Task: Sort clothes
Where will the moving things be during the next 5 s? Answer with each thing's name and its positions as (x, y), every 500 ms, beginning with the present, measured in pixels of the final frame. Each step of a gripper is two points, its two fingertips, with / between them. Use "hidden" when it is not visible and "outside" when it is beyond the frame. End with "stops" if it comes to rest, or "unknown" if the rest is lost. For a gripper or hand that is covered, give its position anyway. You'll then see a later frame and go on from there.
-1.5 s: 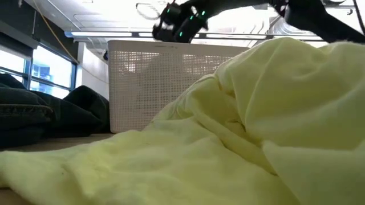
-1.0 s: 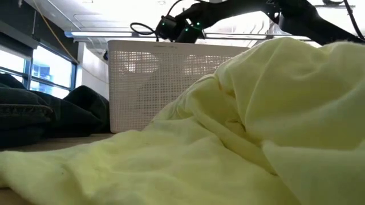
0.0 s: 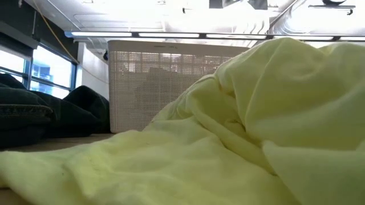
yellow shirt: (245, 134) (245, 134) (245, 134) (245, 134) (244, 133) (235, 130) (236, 114) (239, 93) (249, 80) (293, 98) (306, 114)
white mesh basket: (179, 88) (179, 88) (179, 88) (179, 88) (177, 88) (169, 89) (167, 89) stops
right gripper: outside outside (278, 77)/(288, 79) (270, 76)/(281, 78) (277, 98)/(295, 100) (279, 110)/(288, 112) outside outside outside (294, 48)/(299, 50) (305, 71)/(313, 72)

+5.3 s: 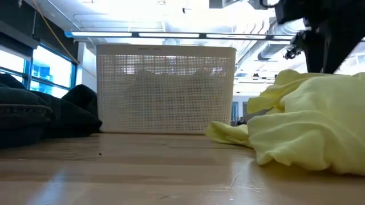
yellow shirt: (308, 123) (308, 123) (309, 126) (304, 132) stops
white mesh basket: (165, 89) (165, 89) (165, 89) (165, 89) (165, 89) (165, 89) (165, 89) (167, 89) (176, 89) stops
dark green garment: (78, 109) (78, 109) (78, 109) (78, 109) (78, 109) (78, 109) (78, 109) (78, 110) (82, 110) (74, 94) (77, 50)
left gripper: outside outside outside outside outside (64, 45)/(68, 44) (66, 72)/(70, 71) (69, 93)/(73, 91) (79, 96)/(82, 94) (78, 51)/(80, 50) outside
right gripper: (314, 88)/(324, 89) (278, 50)/(283, 51) (294, 120)/(322, 125) (284, 112)/(306, 116) (263, 91)/(284, 86) (255, 83)/(274, 76) (254, 81)/(271, 73) (253, 79)/(269, 71) (252, 78)/(268, 69) (252, 79)/(267, 71) (251, 76)/(257, 77)

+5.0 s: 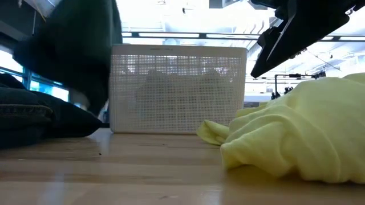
dark green garment: (77, 50) (119, 43) (162, 36) (190, 41) (191, 64) (188, 79) (188, 83) (188, 83) hidden hidden hidden
left gripper: outside outside outside outside (180, 50)/(184, 49) (167, 73)/(173, 72) (155, 85)/(166, 84) (155, 64)/(162, 64) outside outside outside
right gripper: (251, 76)/(257, 77) (249, 74)/(254, 75) (246, 71)/(251, 74) (244, 69)/(248, 71) (241, 67)/(245, 69) (240, 67)/(244, 69) (240, 67)/(244, 69) (240, 67)/(244, 69) (250, 72)/(265, 71) (263, 80)/(291, 74) (280, 80)/(318, 71)

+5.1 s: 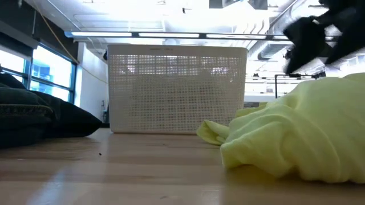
yellow shirt: (303, 133) (292, 130) (309, 130) (224, 25) (196, 24) hidden hidden hidden hidden hidden hidden
right gripper: (286, 74)/(325, 65) (285, 108)/(325, 117) (299, 113)/(315, 117) outside (186, 24)/(192, 25) (180, 57)/(185, 58) (176, 77)/(184, 78) (173, 78)/(184, 79) (169, 82)/(182, 83) (167, 84)/(181, 85) outside

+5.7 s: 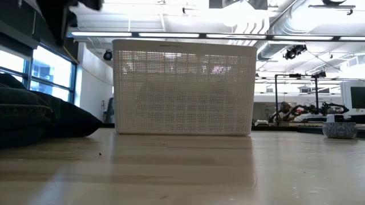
dark blue jeans: (35, 115) (35, 115) (35, 115) (35, 115) (35, 115) (42, 114) (51, 115) (58, 116) (51, 116) (76, 116) (110, 116)
left gripper: (59, 47)/(63, 46) (50, 76)/(56, 75) (19, 107)/(34, 105) (22, 113)/(37, 111) (34, 118)/(43, 116) (43, 122)/(54, 121) (64, 121)/(75, 119) (66, 115)/(75, 114) outside outside outside

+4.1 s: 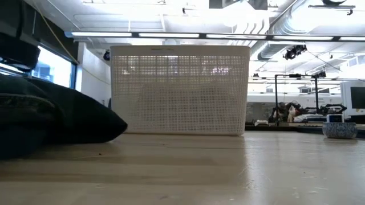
dark blue jeans: (49, 116) (83, 116) (117, 116) (107, 110) (128, 119) (154, 122) (177, 122) (189, 121) (201, 120) (206, 115) (211, 110)
left gripper: outside outside outside outside outside outside outside outside (15, 130)/(29, 126) (31, 132)/(43, 127) (47, 133)/(57, 128)
right gripper: outside outside (226, 58)/(230, 60) (203, 84)/(208, 87) (218, 117)/(225, 119) (256, 108)/(261, 110) (292, 94)/(296, 95) (311, 109)/(319, 111) (326, 120)/(336, 123) (324, 114)/(334, 117) (322, 109)/(331, 112)

